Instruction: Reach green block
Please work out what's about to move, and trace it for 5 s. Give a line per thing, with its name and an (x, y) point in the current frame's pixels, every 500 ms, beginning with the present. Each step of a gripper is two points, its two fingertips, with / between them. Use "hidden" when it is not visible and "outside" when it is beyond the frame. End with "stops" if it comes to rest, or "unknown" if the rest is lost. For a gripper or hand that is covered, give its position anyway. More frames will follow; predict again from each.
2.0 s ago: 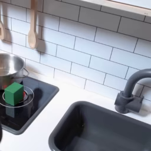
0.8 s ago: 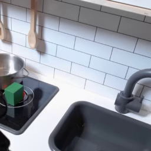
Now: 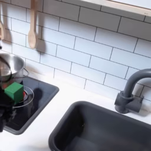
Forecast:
black robot gripper: (1, 131)/(0, 123) (4, 115)/(0, 107) (6, 102)/(0, 95) (8, 94)/(0, 86) (10, 90)/(0, 83) (13, 92)/(0, 84) (15, 93)/(0, 85) (17, 94)/(0, 86) (19, 95)/(0, 88) (21, 99)/(1, 91) (23, 102)/(1, 94)

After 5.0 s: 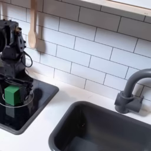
black robot gripper: (23, 102)/(1, 94) (22, 104)/(1, 96) (22, 105)/(1, 97) stops

